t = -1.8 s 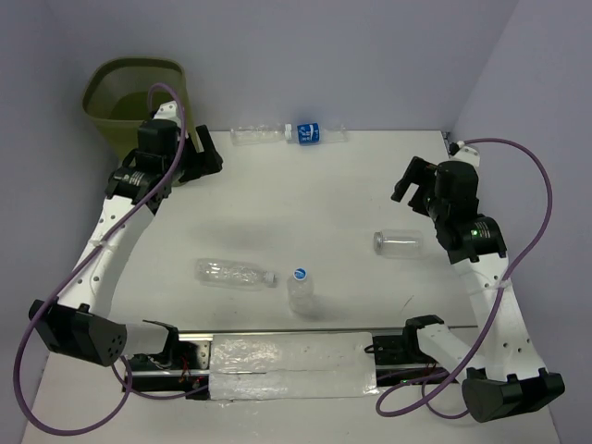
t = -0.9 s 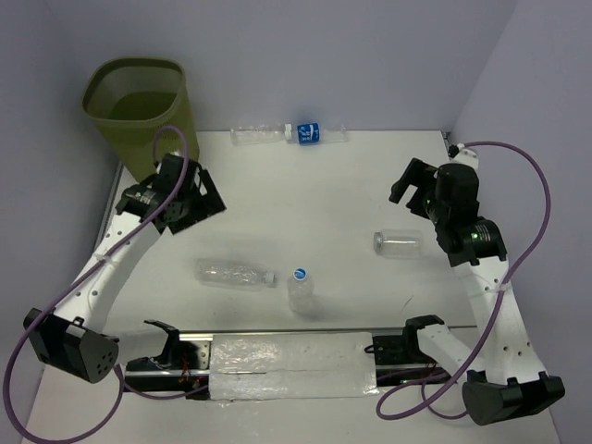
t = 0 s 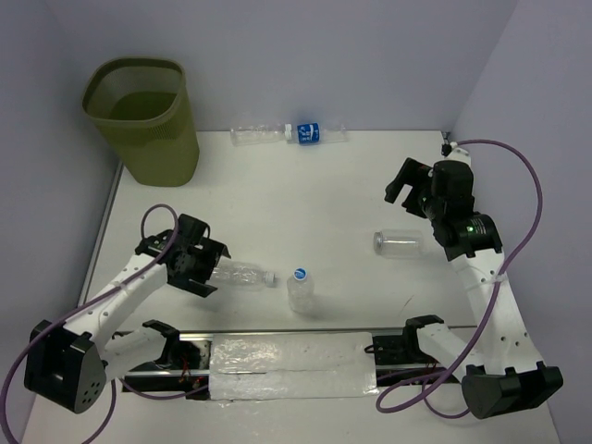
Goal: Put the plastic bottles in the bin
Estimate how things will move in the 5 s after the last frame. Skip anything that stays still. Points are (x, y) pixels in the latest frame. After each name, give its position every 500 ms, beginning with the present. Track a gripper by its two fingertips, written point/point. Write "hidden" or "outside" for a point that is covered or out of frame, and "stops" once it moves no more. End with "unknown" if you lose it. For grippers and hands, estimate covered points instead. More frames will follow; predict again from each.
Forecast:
clear bottle with white cap: (235, 274) (231, 264) (206, 199) (167, 102) (110, 68) (148, 102) hidden hidden hidden hidden hidden
robot's left gripper: (215, 287)/(227, 257) (218, 290)/(228, 261) (200, 204)/(212, 189) (128, 73)/(153, 64) (85, 53)/(107, 43) (107, 85)/(138, 70) (199, 108)/(236, 106) (267, 228)/(300, 241) (283, 267)/(314, 287) (285, 270)/(314, 288) (290, 270)/(311, 283)
robot's right gripper: (388, 187)/(421, 200) (387, 189)/(419, 202) (387, 189)/(418, 202) (388, 183)/(419, 198) (387, 184)/(417, 198) (384, 185)/(414, 200) (364, 202)/(395, 209) (363, 216)/(396, 220) stops

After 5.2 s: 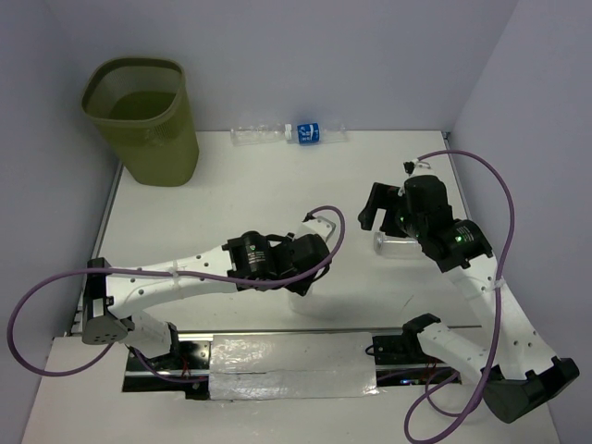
clear bottle with blue cap: (301, 290) (282, 235) (179, 100) (115, 65) (137, 108) hidden hidden hidden hidden hidden hidden
clear jar with silver lid: (399, 243) (399, 243) (399, 243) (399, 243) (399, 243) (399, 243) (399, 243) (402, 243) (380, 213) (323, 173) (310, 174)
robot's left gripper: (292, 271)/(307, 281) (280, 217)/(295, 222) (152, 71)/(168, 65) (92, 64)/(107, 55) (99, 98)/(133, 80) (181, 100)/(218, 95) (206, 151)/(240, 149) (201, 146)/(236, 143) (223, 129)/(256, 125) (272, 160)/(294, 153) (279, 168)/(299, 160)
robot's right gripper: (360, 216)/(393, 221) (360, 216)/(393, 222) (361, 214)/(394, 222) (366, 212)/(398, 222) (401, 214)/(432, 233) (402, 230)/(423, 257) (392, 228)/(402, 258) (391, 229)/(397, 256) (374, 192)/(389, 210) (307, 187)/(323, 187) (297, 186)/(312, 184)

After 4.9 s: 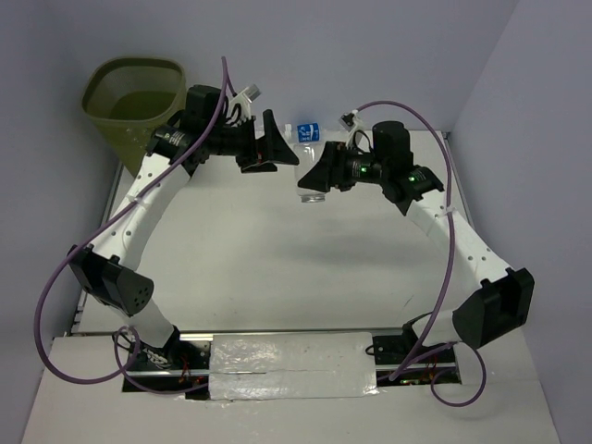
clear jar with silver lid: (311, 173) (306, 175) (298, 179) (293, 176) (207, 110) (144, 81) (146, 107) hidden hidden hidden hidden
robot's left gripper: (277, 169)/(298, 161) (285, 169)/(304, 161) (292, 173)/(310, 167) (285, 171)/(305, 165) (210, 106)/(234, 97) (95, 60)/(117, 41) (110, 91)/(130, 68) (183, 96)/(213, 88) (180, 133)/(211, 125) (173, 134)/(205, 125) (174, 137)/(207, 128)
robot's right gripper: (299, 183)/(314, 181) (294, 188)/(309, 185) (288, 192)/(304, 188) (290, 192)/(310, 187) (342, 184)/(375, 177) (347, 189)/(381, 190) (343, 194)/(376, 197) (329, 156)/(352, 176) (314, 131)/(325, 156) (312, 123)/(318, 148) (312, 119)/(315, 144)

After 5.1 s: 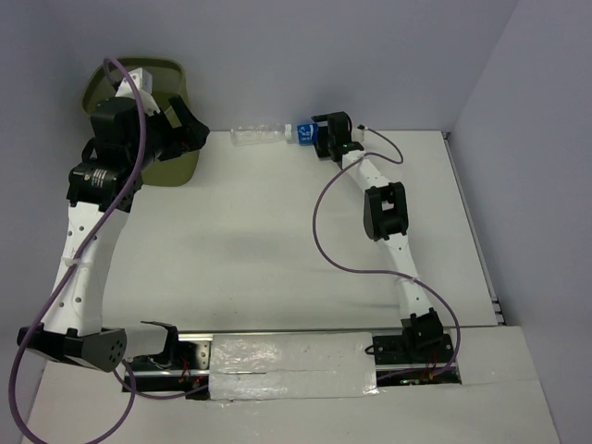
bottle with blue label: (317, 134) (320, 140) (326, 142) (306, 183) (297, 202) (294, 205) (287, 198) (233, 127) (133, 47) (125, 94) (154, 124)
robot's left gripper: (174, 137)/(207, 128) (173, 141)/(206, 132) (178, 139)/(211, 130) (234, 137)/(259, 128) (276, 162)/(298, 155) (281, 174)/(302, 168) (279, 173)/(297, 168) (216, 102)/(238, 97) (89, 15)/(123, 4) (62, 67)/(90, 47) (113, 63)/(145, 51)
robot's right gripper: (313, 119)/(315, 144) (316, 130)/(317, 144) (325, 130)/(333, 143) (300, 187)/(311, 188) (291, 206)/(301, 205) (289, 208)/(299, 207) (286, 205)/(305, 203) (336, 164)/(369, 158) (360, 167)/(397, 169) (350, 173)/(385, 178) (323, 174)/(355, 183)

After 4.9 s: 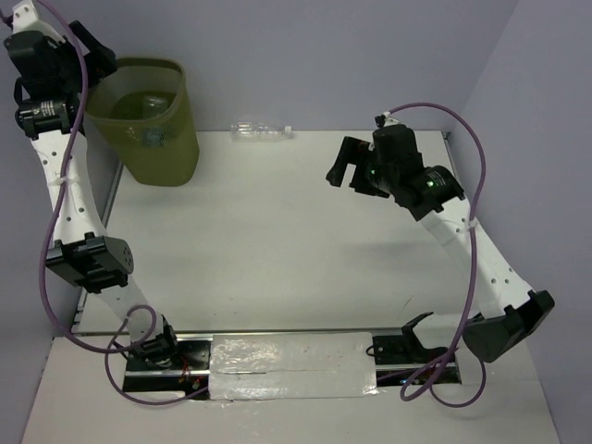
clear bottle with white cap: (261, 132) (261, 132) (261, 132) (261, 132) (261, 132) (261, 132) (261, 132) (261, 132) (262, 139) (278, 118) (224, 80)
robot's left gripper: (82, 68)/(113, 51) (231, 96)/(261, 89) (253, 163)/(267, 139) (268, 161)/(271, 136) (270, 148)/(270, 124) (269, 146)/(265, 123) (264, 143)/(259, 120) (262, 141)/(258, 125) (260, 146)/(258, 130) (289, 143)/(296, 127) (244, 84)/(265, 78)
robot's right gripper: (328, 176)/(361, 184) (322, 179)/(352, 190) (335, 182)/(365, 194) (344, 196)/(375, 206) (349, 201)/(381, 211) (352, 202)/(383, 212) (355, 203)/(385, 212) (354, 202)/(385, 212) (355, 202)/(385, 211) (365, 195)/(396, 207) (384, 188)/(416, 202)

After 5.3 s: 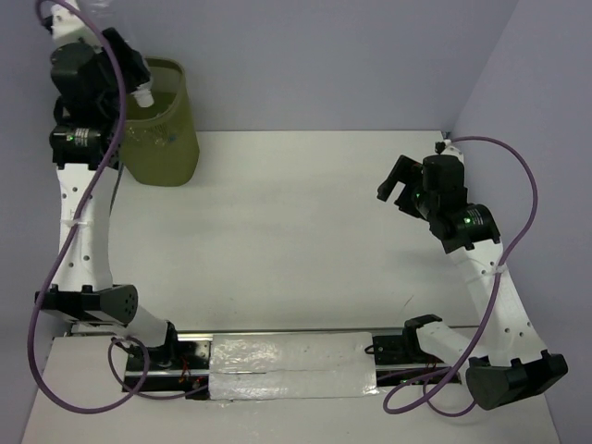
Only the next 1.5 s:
clear bottle with white cap: (122, 48) (118, 78) (149, 114) (159, 115)
robot's left gripper: (117, 63)/(142, 53) (101, 85)/(120, 73) (100, 90)/(128, 71) (162, 100)/(196, 91)

